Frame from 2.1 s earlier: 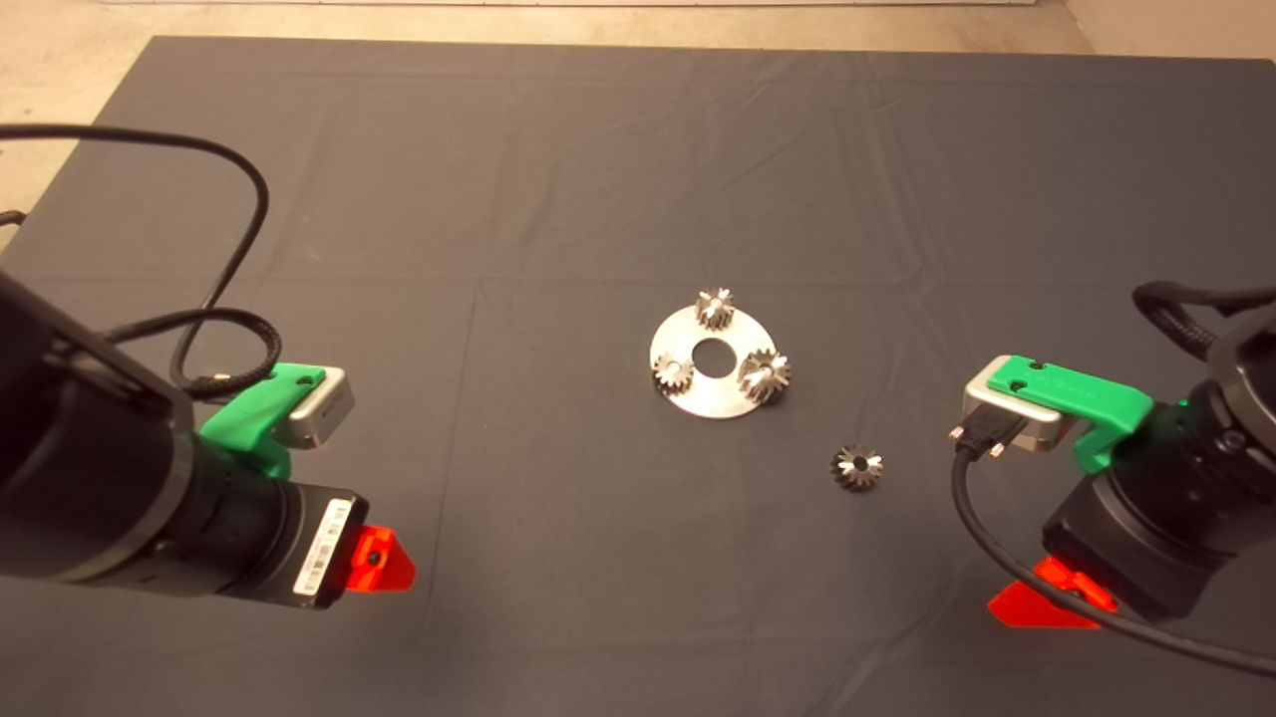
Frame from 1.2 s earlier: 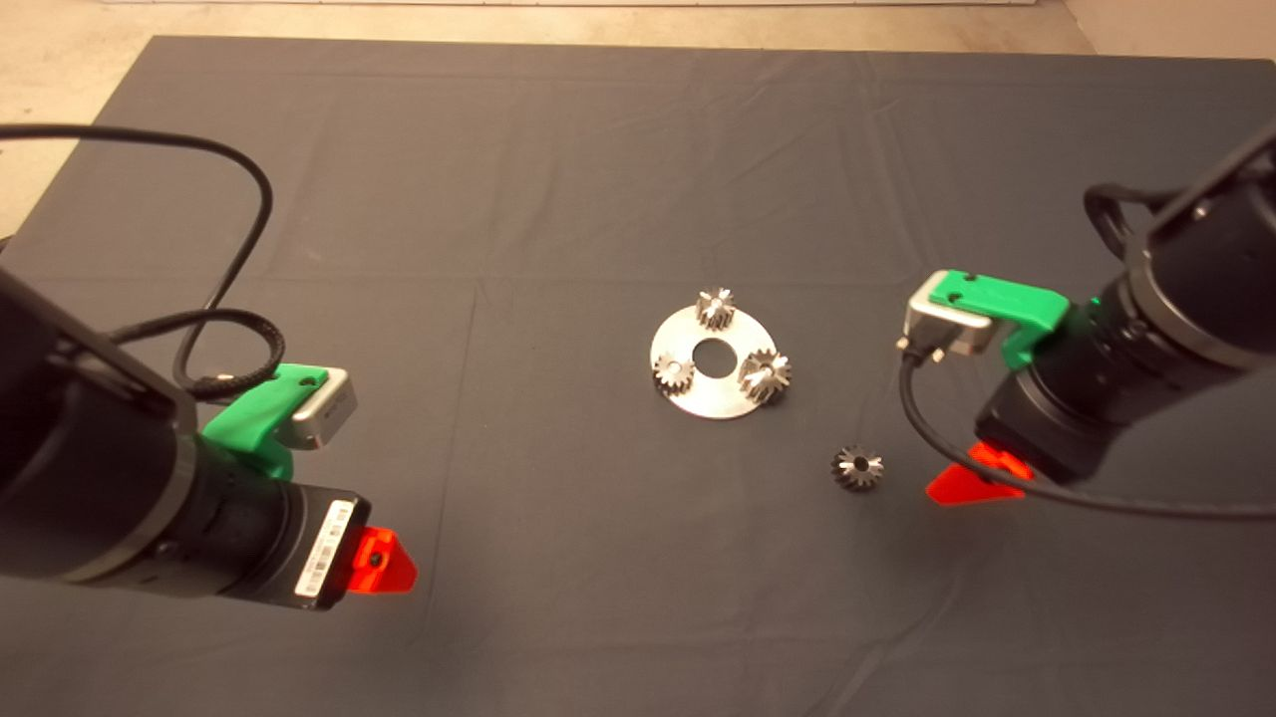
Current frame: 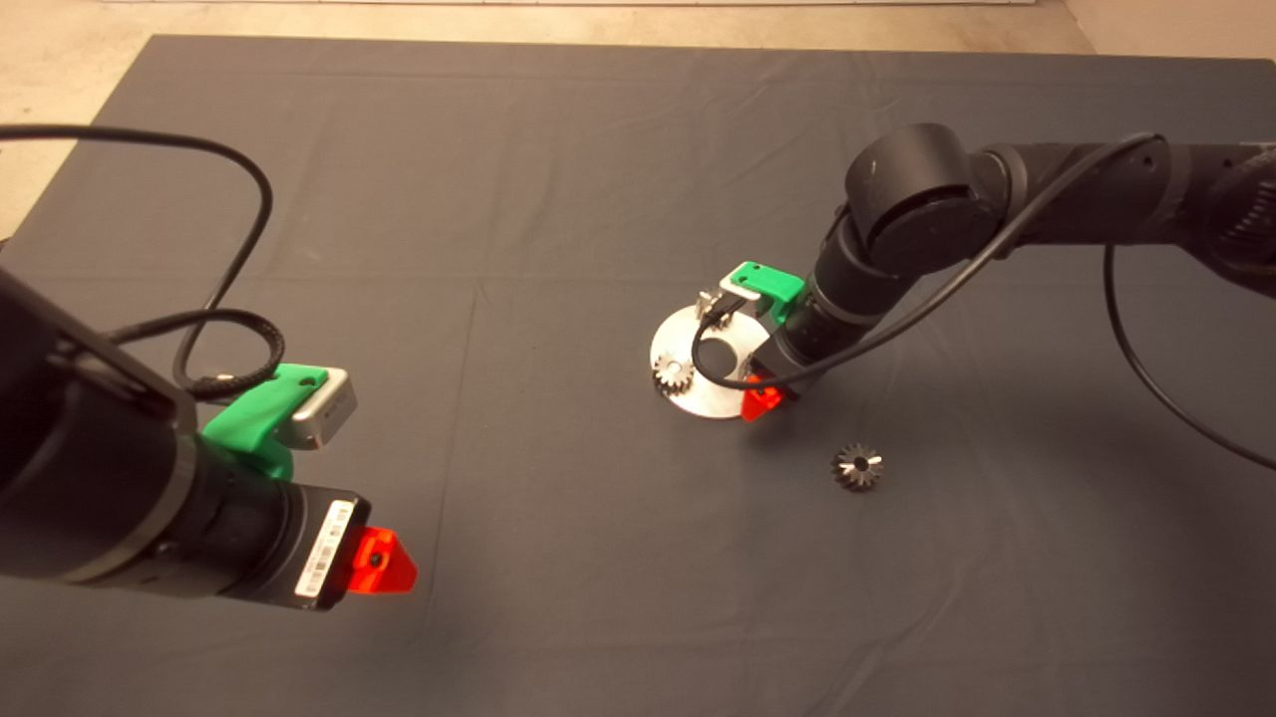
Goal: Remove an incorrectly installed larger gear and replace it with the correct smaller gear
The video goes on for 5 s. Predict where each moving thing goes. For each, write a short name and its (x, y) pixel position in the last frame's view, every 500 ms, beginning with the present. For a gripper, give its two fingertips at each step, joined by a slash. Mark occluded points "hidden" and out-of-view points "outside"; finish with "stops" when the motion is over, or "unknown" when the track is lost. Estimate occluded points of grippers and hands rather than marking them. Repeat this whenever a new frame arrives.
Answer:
robot's left gripper: (274, 567)/(412, 582) (274, 567)/(412, 582) (274, 567)/(412, 582) (275, 567)/(412, 583) (294, 565)/(429, 589) (305, 565)/(439, 593) stops
robot's right gripper: (753, 415)/(809, 361) (744, 407)/(803, 359) (728, 399)/(785, 353) (733, 399)/(787, 355) (736, 404)/(783, 366) (740, 402)/(782, 368) (746, 399)/(784, 369) (759, 395)/(795, 368) stops

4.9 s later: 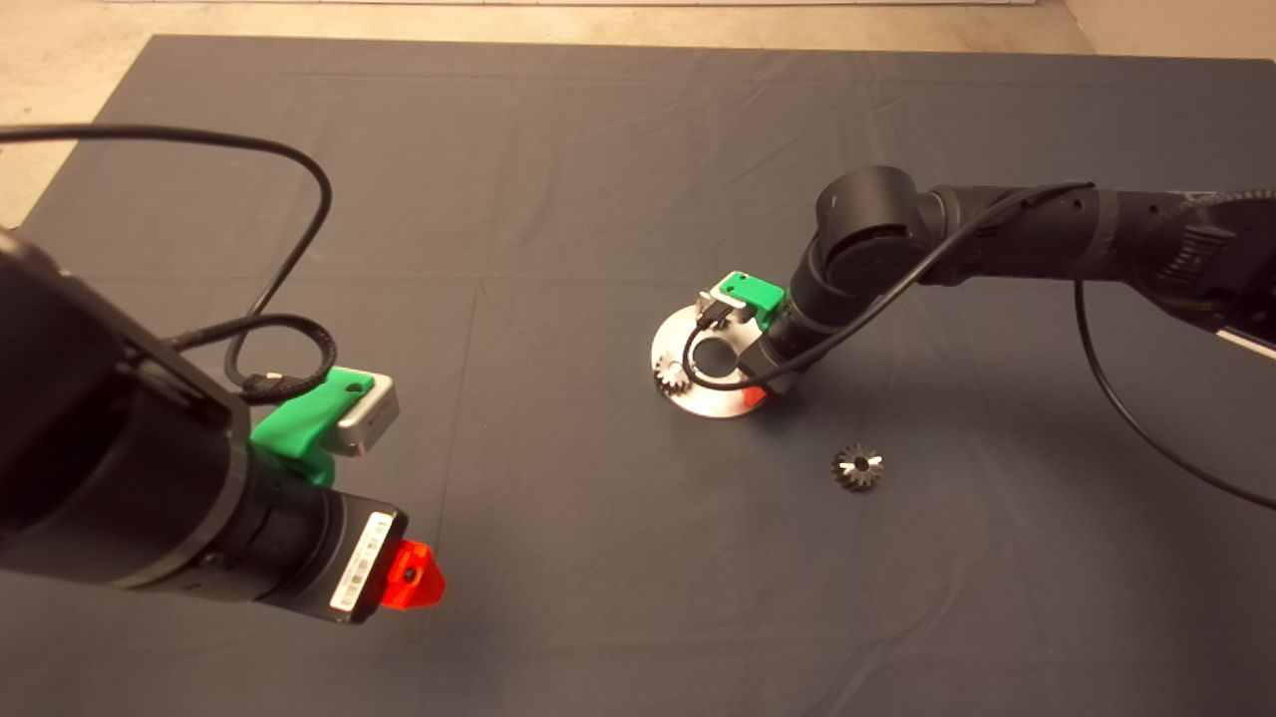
robot's right gripper: (755, 398)/(787, 367) (756, 394)/(785, 366) (753, 395)/(779, 368) (748, 402)/(773, 374) (750, 403)/(775, 375) (753, 362)/(780, 333) (797, 347)/(825, 320) (881, 354)/(911, 330) (890, 389)/(919, 365) (885, 401)/(916, 380) (883, 413)/(914, 392)

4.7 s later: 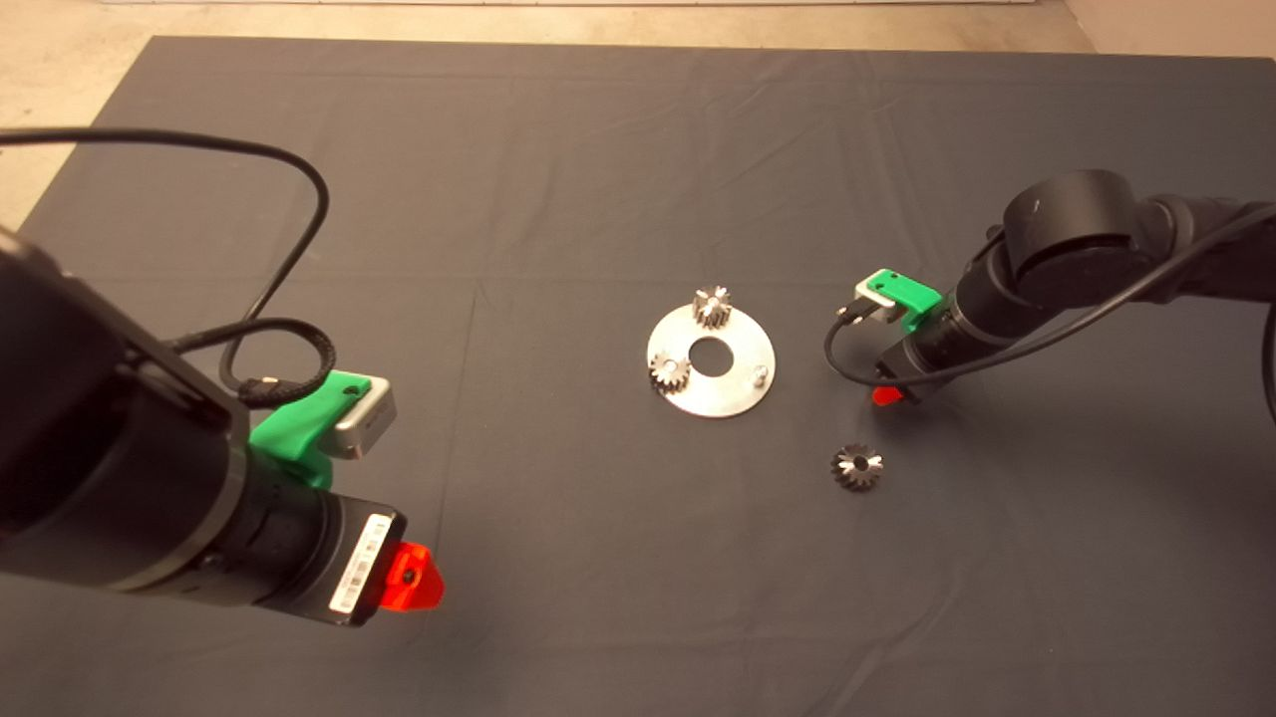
robot's right gripper: (885, 401)/(916, 380) (883, 412)/(914, 391) (883, 411)/(915, 390) (882, 408)/(918, 384) (892, 385)/(935, 354) (942, 427)/(992, 381) (936, 475)/(987, 413) (914, 513)/(966, 443) (898, 537)/(947, 463) (875, 544)/(925, 473) (869, 528)/(920, 459)

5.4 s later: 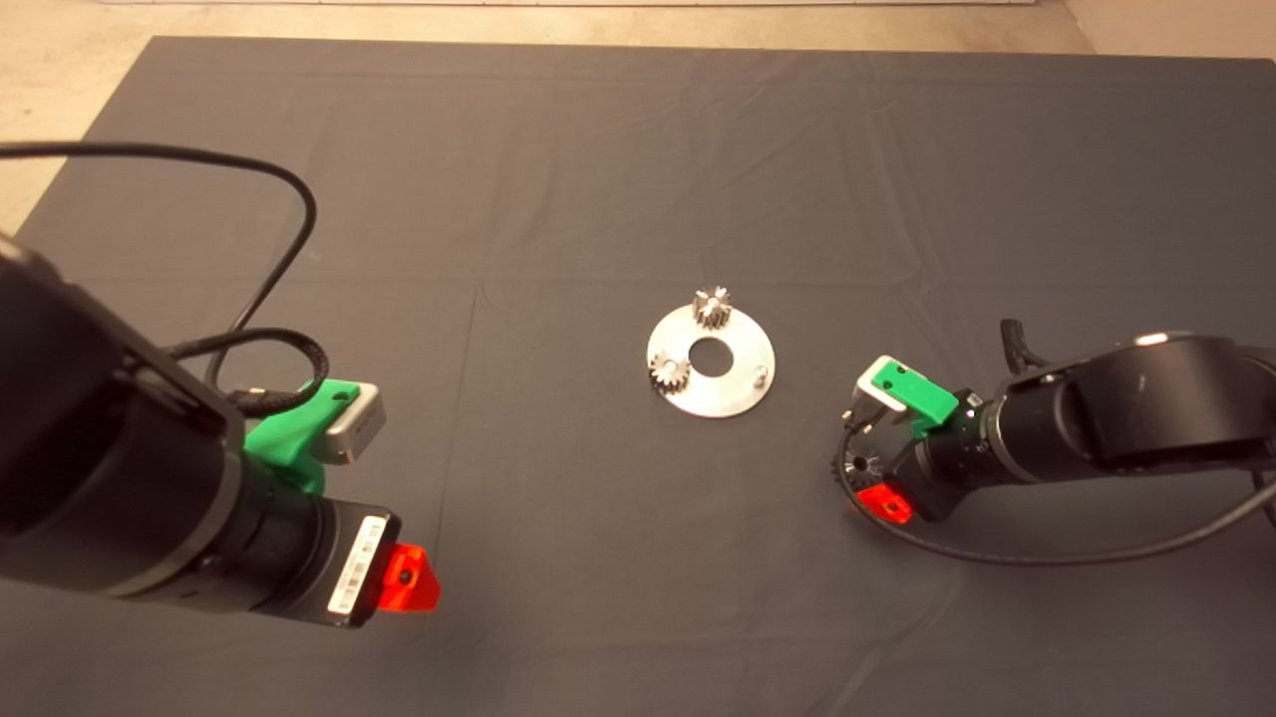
robot's right gripper: (859, 500)/(914, 440) (833, 498)/(886, 438) (831, 505)/(885, 447) (831, 503)/(882, 449) (834, 508)/(880, 460) (833, 490)/(878, 446) (831, 478)/(870, 439) stops

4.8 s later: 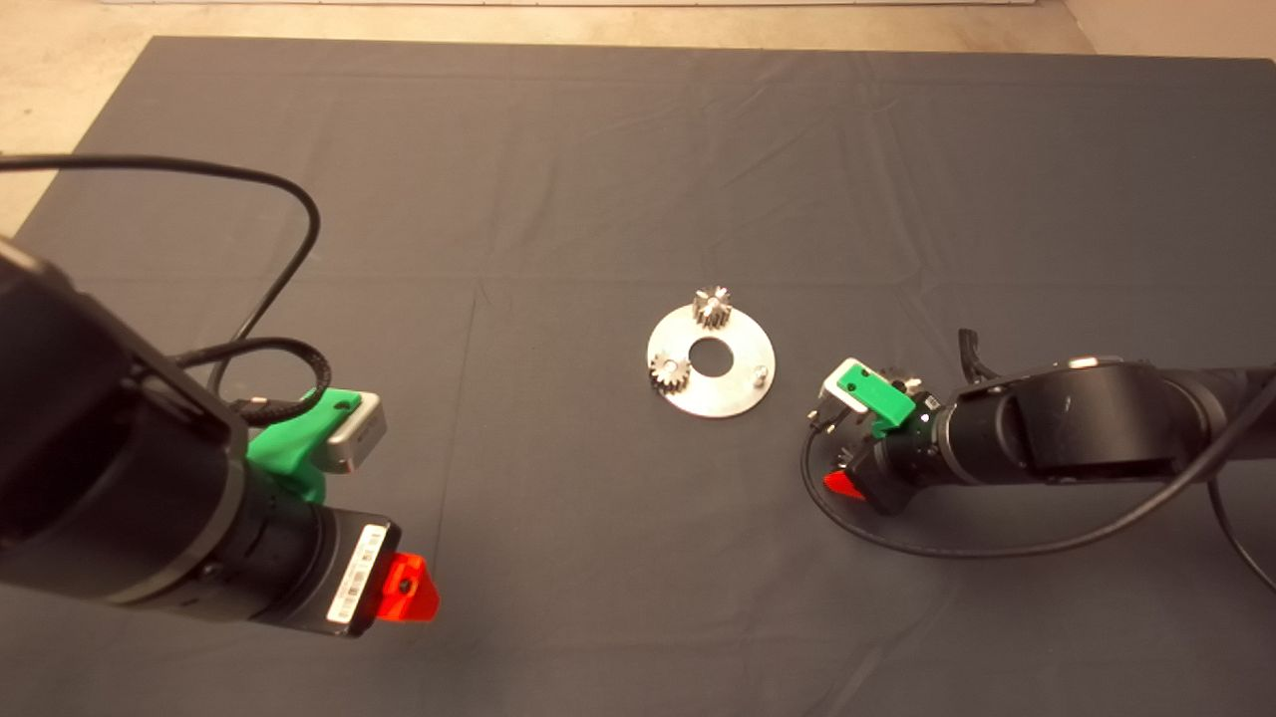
smaller metal gear: (857, 468) (857, 468) (857, 468) (857, 468) (857, 468) (857, 468) (856, 470) (856, 473) (857, 481) (844, 467) (812, 431)
robot's right gripper: (833, 481)/(866, 446) (833, 481)/(866, 446) (832, 484)/(865, 449) (833, 484)/(866, 449) (834, 485)/(867, 450) (839, 487)/(869, 455) (842, 488)/(868, 460) (851, 500)/(873, 475) (851, 505)/(872, 481) (841, 496)/(862, 472) (802, 455)/(823, 430)

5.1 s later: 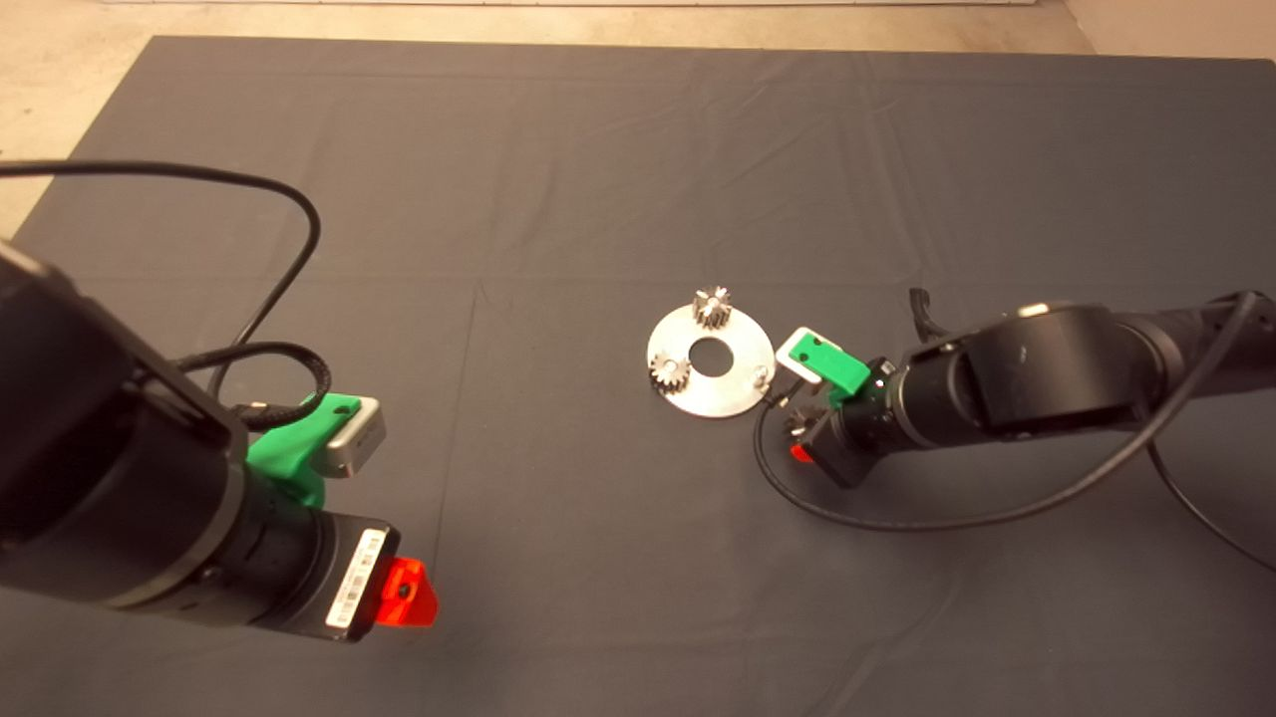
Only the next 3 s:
smaller metal gear: (807, 426) (799, 387) (771, 368) stops
robot's right gripper: (801, 451)/(822, 427) (795, 410)/(817, 389) (760, 390)/(783, 369) stops

